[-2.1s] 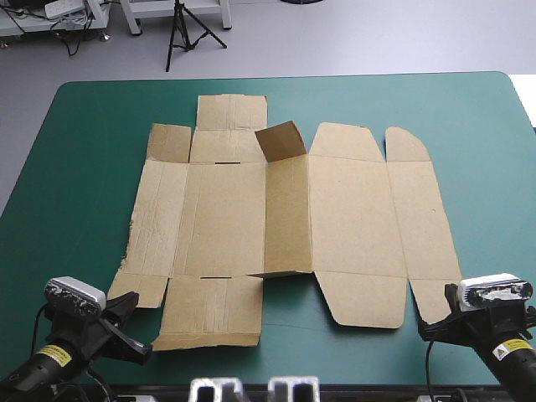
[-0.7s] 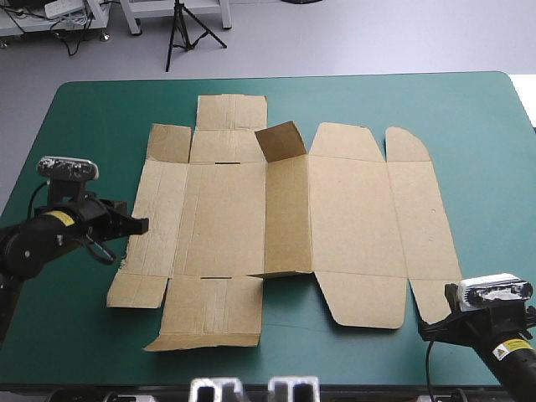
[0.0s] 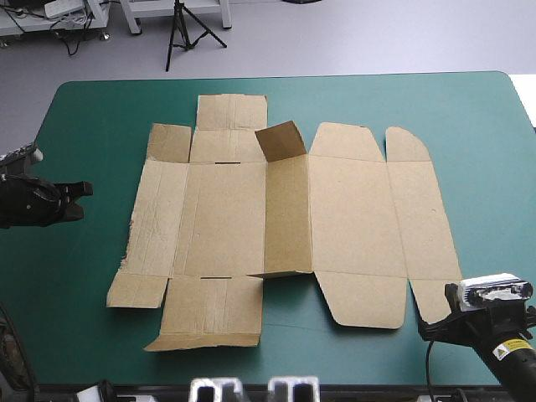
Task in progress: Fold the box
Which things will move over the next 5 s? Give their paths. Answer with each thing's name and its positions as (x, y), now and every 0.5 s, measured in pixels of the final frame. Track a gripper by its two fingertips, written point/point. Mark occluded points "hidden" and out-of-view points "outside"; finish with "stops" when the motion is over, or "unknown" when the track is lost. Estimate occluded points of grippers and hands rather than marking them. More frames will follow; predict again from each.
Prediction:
brown cardboard box: (285, 222) (285, 222) (285, 222) (285, 222) (285, 222) (292, 221) (295, 218) (295, 215) (300, 211) (289, 241) (282, 260)
left gripper: (90, 189)/(82, 213) (119, 216)/(105, 221) (134, 228)/(109, 234) (147, 235)/(121, 244) (159, 238)/(134, 250) (169, 242)/(153, 250) (170, 237)/(164, 241) (173, 205)/(170, 210) (185, 155)/(183, 162) (219, 135)/(218, 144) (225, 147)/(225, 156)
right gripper: (420, 324)/(448, 287) (420, 324)/(448, 287) (420, 324)/(448, 287) (420, 324)/(448, 287) (420, 324)/(448, 287) (420, 323)/(448, 287) (420, 322)/(448, 287) (420, 322)/(448, 287) (420, 322)/(448, 287) (420, 322)/(448, 287) (436, 282)/(463, 242)

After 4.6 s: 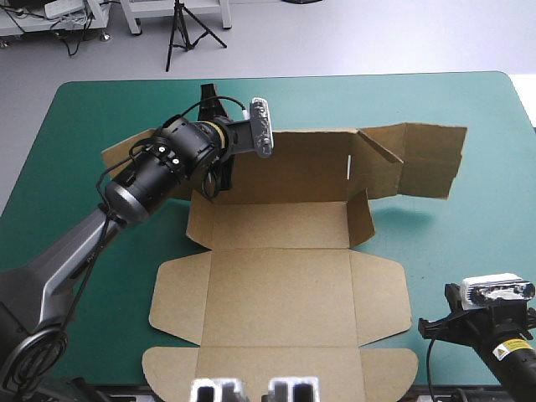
brown cardboard box: (282, 250) (282, 263) (280, 263) (279, 264) (277, 264) stops
left gripper: (225, 131)/(225, 140) (224, 152)/(224, 160) (223, 153)/(224, 161) (222, 153)/(223, 161) (221, 153)/(222, 162) (223, 155)/(224, 163) (227, 156)/(228, 164) stops
right gripper: (420, 322)/(448, 287) (440, 270)/(467, 229) (422, 230)/(443, 205) (403, 191)/(419, 181) (386, 164)/(396, 166) (376, 184)/(377, 182) (366, 211)/(360, 197) (364, 216)/(359, 200) (359, 213)/(362, 199) (352, 207)/(361, 196) (347, 195)/(359, 190)

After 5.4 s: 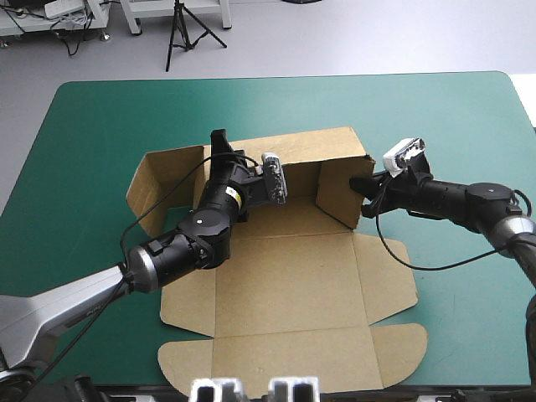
brown cardboard box: (277, 260) (279, 259) (284, 261) (286, 261) (289, 262) (302, 266) (310, 263) (314, 259) (317, 258) (316, 251) (315, 243)
left gripper: (228, 154)/(229, 162) (237, 156)/(237, 164) (260, 165)/(259, 174) (251, 165)/(275, 172) (210, 148)/(264, 152) (102, 115)/(187, 130) (52, 135)/(146, 161) (55, 161)/(127, 174) (80, 175)/(129, 190) (90, 182)/(132, 194) (98, 187)/(135, 198)
right gripper: (349, 182)/(359, 182) (350, 182)/(360, 182) (351, 182)/(361, 182) (351, 181)/(361, 181) (354, 182)/(364, 181) (364, 184)/(374, 183) (381, 180)/(391, 179) (388, 174)/(399, 173) (380, 171)/(394, 170) (380, 159)/(394, 160) (381, 147)/(395, 148)

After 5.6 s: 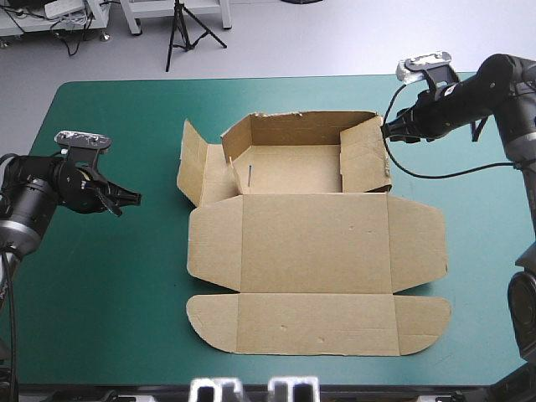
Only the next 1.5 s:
brown cardboard box: (314, 234) (314, 234) (315, 234) (329, 245)
left gripper: (106, 193)/(138, 201) (101, 196)/(124, 195) (104, 194)/(126, 191) (87, 182)/(103, 168)
right gripper: (383, 133)/(397, 134) (379, 151)/(392, 154) (368, 161)/(383, 163) (372, 157)/(384, 157)

